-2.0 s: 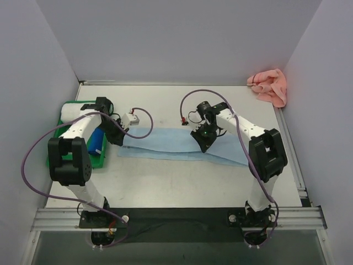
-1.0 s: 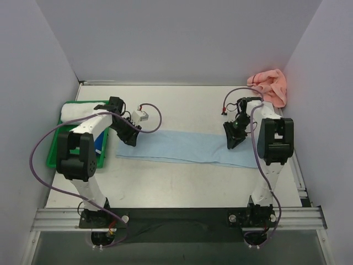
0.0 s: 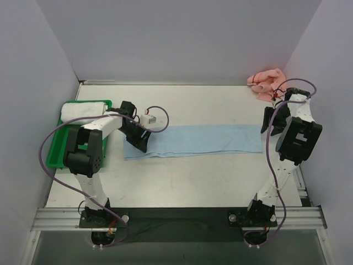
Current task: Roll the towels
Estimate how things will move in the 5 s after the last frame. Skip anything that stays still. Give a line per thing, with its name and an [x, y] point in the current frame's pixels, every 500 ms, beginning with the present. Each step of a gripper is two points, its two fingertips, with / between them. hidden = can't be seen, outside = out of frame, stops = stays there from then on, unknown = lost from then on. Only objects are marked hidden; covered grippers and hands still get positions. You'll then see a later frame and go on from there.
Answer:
light blue towel: [193, 141] [193, 141] [196, 141] [198, 142] [195, 141] [192, 141] [189, 141] [187, 141] stops
robot's left gripper: [140, 147]/[146, 151] [137, 145]/[145, 150] [127, 137]/[136, 141] [128, 137]/[137, 141] [137, 138]/[143, 141] [146, 150]/[148, 151] stops
robot's right gripper: [261, 132]/[270, 135] [249, 138]/[256, 139] [259, 142]/[267, 143] [263, 144]/[266, 144] [264, 132]/[266, 132] [223, 130]/[225, 130] [205, 136]/[207, 136] [199, 134]/[200, 135] [198, 131]/[204, 131] [215, 129]/[217, 129] [204, 139]/[212, 139]

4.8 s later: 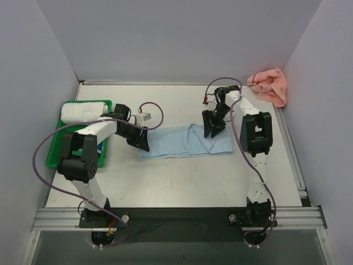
robot's right gripper: [206, 137]/[212, 137] [202, 141]/[209, 141] [186, 139]/[191, 140] [208, 129]/[209, 129] [207, 137]/[208, 137] [195, 139]/[198, 139] [189, 142]/[193, 141] [225, 131]/[231, 133] [221, 138]/[227, 141] [226, 138]/[232, 141] [227, 141]/[228, 141]

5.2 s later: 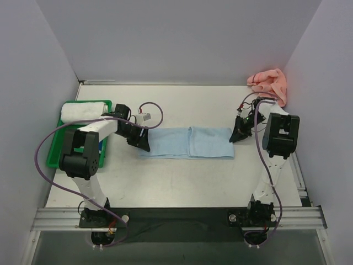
light blue towel: [186, 143] [188, 141] [183, 141] [183, 141] [183, 142] [185, 144] [180, 141] stops
robot's left gripper: [144, 148]/[150, 150] [146, 149]/[152, 150] [146, 148]/[152, 150] [146, 149]/[152, 151] [155, 158]/[159, 160] [156, 138]/[160, 139] [154, 121]/[159, 124] [157, 144]/[161, 147] [164, 151]/[165, 151] [167, 149]/[167, 149] [151, 137]/[158, 146]
robot's right gripper: [230, 142]/[231, 142] [218, 132]/[219, 132] [198, 138]/[199, 138] [193, 136]/[199, 137] [202, 116]/[209, 117] [205, 143]/[210, 147] [207, 139]/[211, 142] [185, 144]/[192, 144] [192, 148]/[193, 148] [195, 152]/[196, 151] [197, 148]/[205, 144]

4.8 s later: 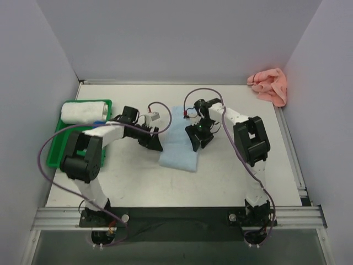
light blue towel: [180, 140] [184, 140] [184, 141] [185, 140] [186, 140] [179, 143] [176, 143] [176, 144] [178, 147] stops
robot's left gripper: [156, 146]/[163, 150] [163, 154]/[163, 168] [176, 156]/[173, 170] [182, 164]/[182, 164] [180, 166]/[180, 166] [176, 169]/[176, 169] [173, 169]/[174, 169] [162, 155]/[163, 154] [141, 129]/[143, 131] [143, 138]/[147, 145] [155, 149]/[157, 161]
robot's right gripper: [195, 151]/[202, 148] [187, 146]/[191, 145] [190, 161]/[193, 161] [195, 154]/[201, 153] [210, 144]/[218, 134] [187, 173]/[189, 160] [184, 173]/[184, 165] [184, 169]/[184, 167] [184, 171]/[184, 169] [182, 176]/[183, 175] [180, 173]/[181, 173]

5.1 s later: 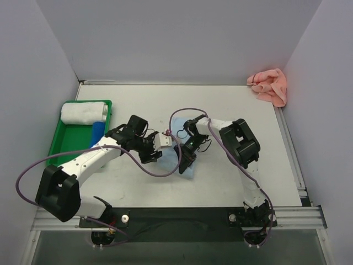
light blue towel: [180, 148] [181, 148] [179, 149] [177, 149] [174, 148] [173, 147] [174, 147] [174, 151] [173, 154] [174, 152] [175, 151]
robot's left gripper: [156, 150]/[157, 161] [166, 157]/[163, 170] [172, 167]/[171, 168] [171, 173]/[171, 174] [171, 168]/[171, 168] [171, 167]/[171, 167] [167, 163]/[168, 164] [140, 132]/[141, 134] [138, 150]/[140, 161] [166, 160]/[162, 174] [165, 165]/[165, 167]
robot's right gripper: [180, 173]/[181, 173] [181, 172]/[181, 172] [181, 166]/[183, 165] [205, 134]/[210, 130] [200, 159]/[203, 151] [180, 174]/[180, 162] [178, 168]/[178, 164] [178, 174]/[179, 172] [173, 172]/[174, 172] [173, 170]/[174, 170] [174, 163]/[177, 165]

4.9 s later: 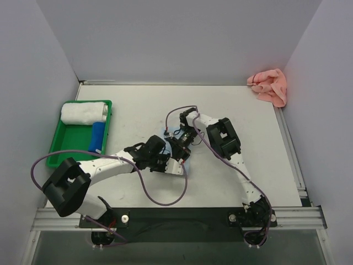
robot's left gripper: [166, 165]/[166, 167] [166, 164]/[166, 166] [168, 161]/[168, 162] [167, 162]/[168, 162] [166, 161]/[167, 161] [140, 127]/[141, 131] [132, 142]/[135, 152] [163, 159]/[160, 174] [169, 162]/[168, 165] [169, 162]/[169, 165] [168, 159]/[168, 160]
robot's right gripper: [174, 165]/[176, 167] [185, 145]/[190, 147] [199, 150]/[205, 141] [176, 170]/[179, 154] [174, 163]/[174, 160] [173, 167]/[173, 165] [172, 167]/[172, 167] [172, 166]/[172, 166] [175, 162]/[177, 163] [200, 130]/[204, 127] [191, 160]/[196, 146]

